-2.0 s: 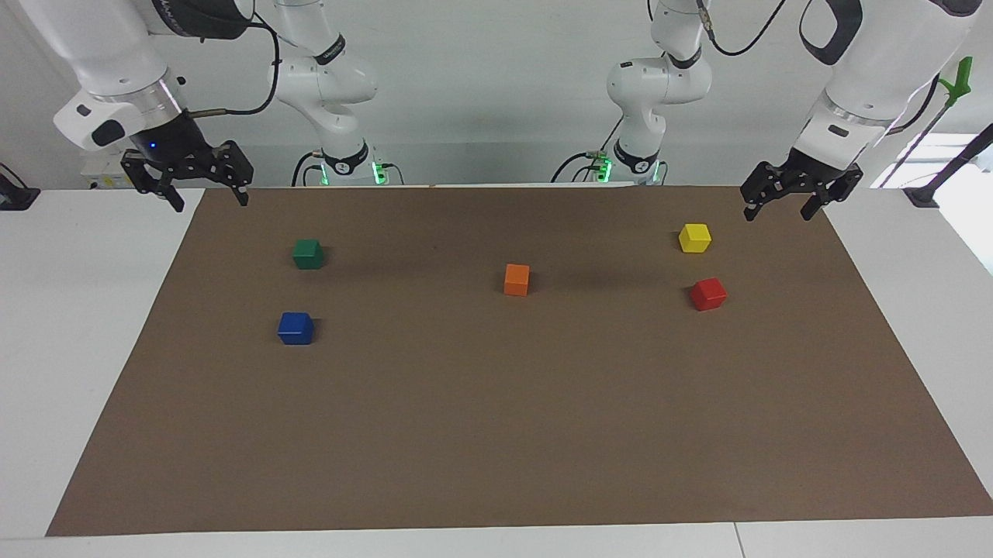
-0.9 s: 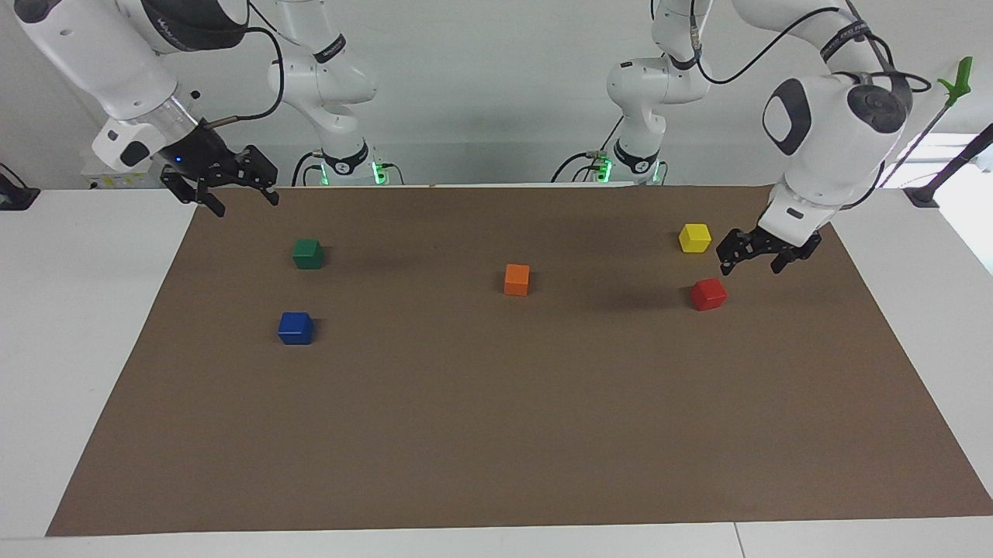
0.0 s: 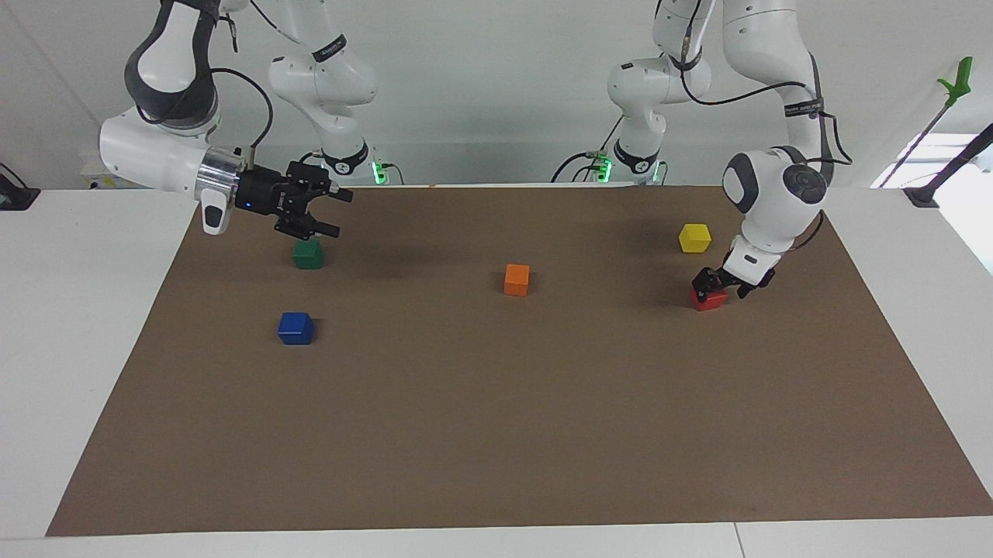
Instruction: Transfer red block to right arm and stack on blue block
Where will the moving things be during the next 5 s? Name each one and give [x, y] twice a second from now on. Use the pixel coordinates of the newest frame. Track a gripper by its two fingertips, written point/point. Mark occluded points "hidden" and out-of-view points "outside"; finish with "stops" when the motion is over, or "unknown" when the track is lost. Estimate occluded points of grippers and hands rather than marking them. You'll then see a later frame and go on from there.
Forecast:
red block: [708, 295] [709, 293] [690, 260] [636, 216] [532, 182] [509, 179] [501, 179] stops
robot's left gripper: [701, 299]/[739, 295] [702, 302]/[722, 296] [686, 264]/[703, 253] [605, 218]/[610, 198] [536, 198]/[535, 173] [504, 193]/[504, 170] [505, 196]/[504, 173] [504, 193]/[503, 171] [507, 193]/[506, 160] [558, 210]/[557, 178] [631, 236]/[644, 211]
robot's right gripper: [338, 233]/[351, 200] [404, 210]/[399, 170] [452, 178]/[429, 138] [484, 172]/[451, 141] [501, 179]/[467, 154] [518, 191]/[486, 167] [521, 189]/[487, 165] [519, 181]/[498, 166] [517, 183]/[496, 168] [519, 195]/[501, 179] [512, 191]/[499, 172]

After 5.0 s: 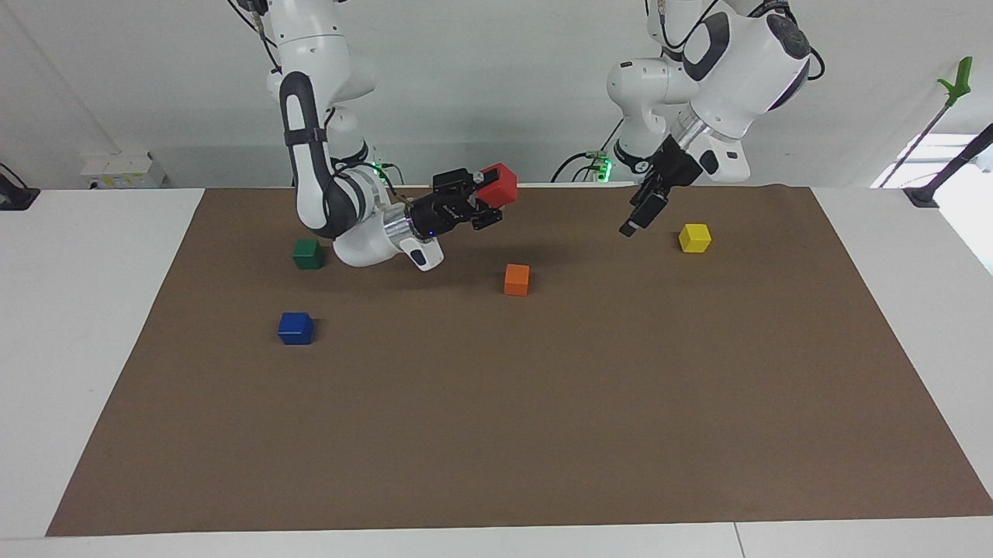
red block: [496, 184] [481, 171] [438, 188] [376, 208] [315, 247] [292, 285] [288, 304] stops
robot's left gripper: [629, 235]/[642, 210] [675, 243]/[710, 226] [707, 223]/[757, 216] [729, 229]/[778, 221] [732, 237]/[782, 229] [728, 236]/[778, 229] [727, 236]/[777, 229] [726, 236]/[777, 229] [726, 236]/[776, 229] [725, 235]/[776, 229] [713, 232]/[762, 227]
robot's right gripper: [513, 191]/[499, 173] [497, 178]/[496, 157] [450, 195]/[466, 178] [350, 223]/[377, 216] [299, 255]/[327, 253] [278, 297]/[307, 297] [277, 314]/[304, 314] [276, 316]/[303, 316] [266, 315]/[304, 317] [253, 310]/[300, 312] [225, 273]/[280, 271]

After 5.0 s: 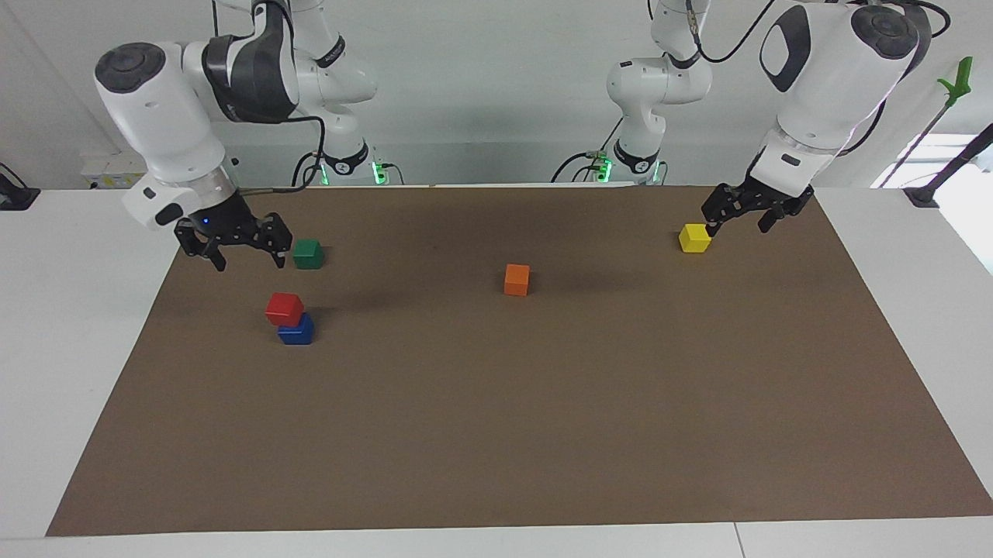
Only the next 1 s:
robot's right gripper: [224, 267]/[279, 264] [217, 202]/[273, 199] [214, 205]/[269, 201]

